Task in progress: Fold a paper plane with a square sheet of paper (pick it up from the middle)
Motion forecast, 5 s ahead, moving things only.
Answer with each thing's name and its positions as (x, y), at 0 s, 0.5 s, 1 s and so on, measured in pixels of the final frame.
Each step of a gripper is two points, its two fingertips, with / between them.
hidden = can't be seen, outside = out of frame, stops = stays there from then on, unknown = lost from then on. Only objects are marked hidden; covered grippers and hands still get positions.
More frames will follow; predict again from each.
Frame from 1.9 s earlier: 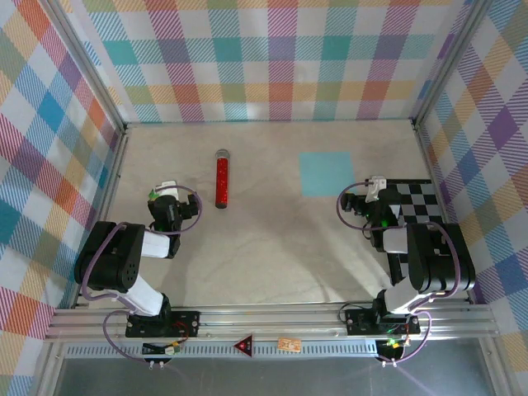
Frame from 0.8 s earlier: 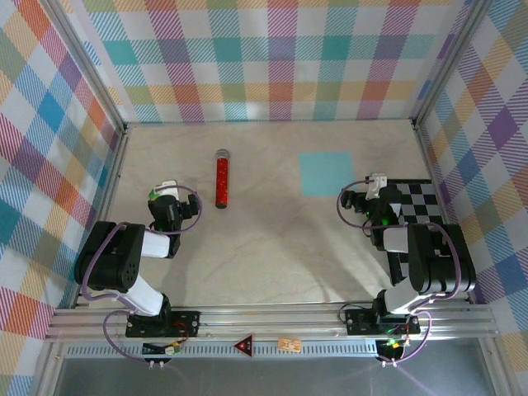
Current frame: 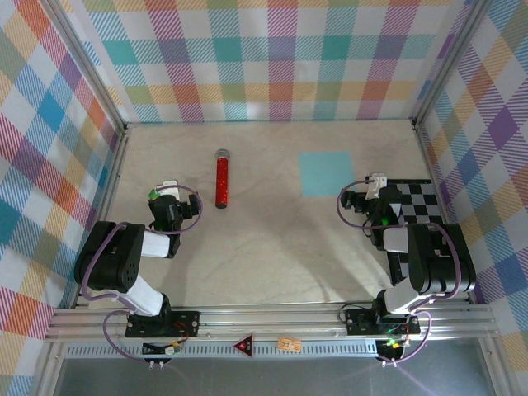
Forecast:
light blue square paper sheet: (328, 174) (328, 174) (328, 174) (328, 174) (313, 199) (298, 224) (289, 239) (287, 240) (274, 245) (265, 251) (265, 253)
robot's left gripper: (163, 197)/(191, 194) (159, 205)/(187, 201) (152, 181)/(179, 169) (187, 209)/(207, 196) (190, 218)/(209, 205) (191, 224)/(210, 211) (197, 227)/(215, 215) (195, 230)/(214, 219) (198, 227)/(217, 216) (222, 238)/(243, 232) (242, 241)/(270, 242)
robot's right gripper: (348, 190)/(375, 188) (349, 193)/(376, 191) (333, 164)/(352, 172) (323, 162)/(339, 175) (316, 175)/(335, 188) (289, 219)/(309, 233) (287, 224)/(309, 238) (285, 223)/(306, 233) (274, 226)/(291, 237) (268, 235)/(285, 248) (307, 214)/(327, 230)

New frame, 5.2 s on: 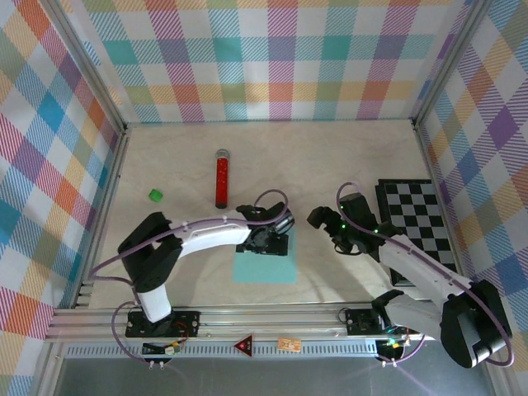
light blue square paper sheet: (265, 253) (265, 253) (265, 253) (265, 253) (267, 251) (278, 245) (290, 238) (291, 242) (285, 244) (284, 243) (280, 244)
robot's left gripper: (249, 245)/(278, 249) (250, 251)/(279, 255) (251, 252)/(279, 256) (250, 252)/(278, 255) (251, 252)/(277, 255) (260, 250)/(273, 252) (281, 234)/(289, 231) (285, 241)/(291, 237) (277, 244)/(283, 240) (271, 244)/(282, 239) (253, 245)/(270, 242)
robot's right gripper: (313, 221)/(334, 236) (318, 230)/(341, 244) (319, 231)/(341, 246) (320, 231)/(341, 248) (322, 230)/(343, 248) (322, 230)/(343, 248) (322, 227)/(342, 245) (318, 226)/(337, 244) (319, 227)/(335, 242) (313, 228)/(329, 239) (302, 231)/(315, 240)

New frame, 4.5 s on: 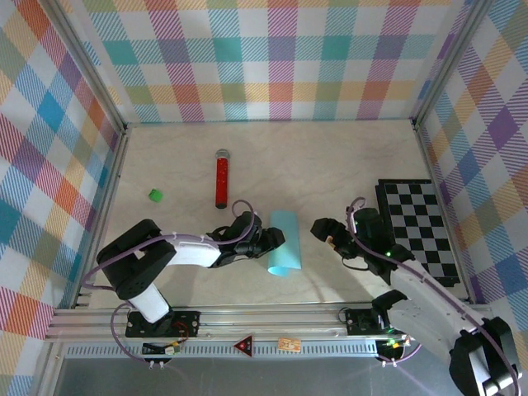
robot's left gripper: (271, 244)/(282, 239) (253, 245)/(270, 242) (253, 245)/(271, 243) (253, 246)/(272, 244) (253, 245)/(272, 244) (253, 245)/(272, 244) (252, 245)/(272, 244) (252, 246)/(272, 244) (253, 245)/(273, 243) (254, 244)/(272, 243) (258, 244)/(275, 243)
robot's right gripper: (313, 228)/(329, 239) (302, 231)/(315, 240) (299, 235)/(303, 238) (295, 240)/(297, 242) (296, 237)/(299, 238) (297, 239)/(298, 239) (293, 240)/(293, 241) (286, 240)/(287, 240) stops

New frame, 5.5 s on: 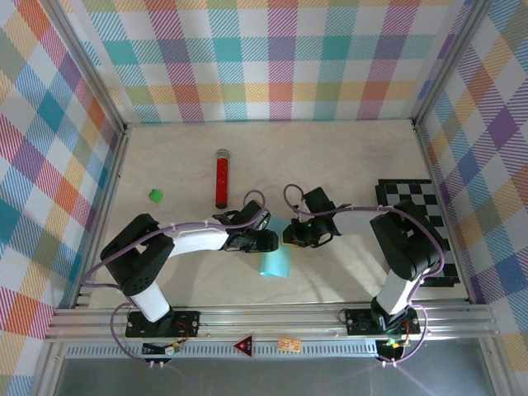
robot's right gripper: (283, 243)/(286, 243) (294, 225)/(299, 226) (308, 235)/(314, 237) (308, 235)/(314, 238) (307, 237)/(314, 239) (307, 237)/(314, 240) (307, 237)/(314, 240) (307, 236)/(314, 239) (307, 236)/(314, 239) (301, 239)/(305, 240) (298, 240)/(302, 241)

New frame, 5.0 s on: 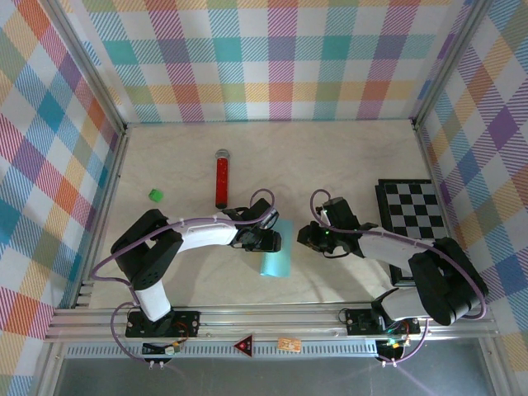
robot's left gripper: (260, 246)/(274, 247) (259, 246)/(274, 247) (259, 247)/(273, 248) (259, 247)/(273, 248) (259, 247)/(273, 248) (259, 247)/(273, 248) (261, 244)/(275, 245) (262, 231)/(264, 231) (276, 238)/(276, 238) (270, 246)/(270, 246) (271, 239)/(272, 239)
robot's right gripper: (298, 240)/(302, 241) (304, 234)/(308, 236) (305, 234)/(309, 236) (295, 242)/(295, 242) (284, 244)/(285, 244) stops

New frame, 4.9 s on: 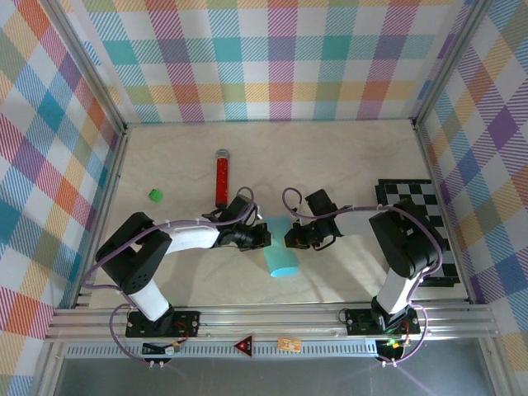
robot's left gripper: (270, 242)/(270, 242) (271, 242)/(271, 242) (271, 235)/(271, 235) (271, 234)/(271, 234) (273, 228)/(273, 228) (270, 228)/(270, 228) (263, 221)/(263, 221) (256, 214)/(257, 214) (275, 240)/(276, 240) (272, 252)/(272, 252) (275, 251)/(275, 251)

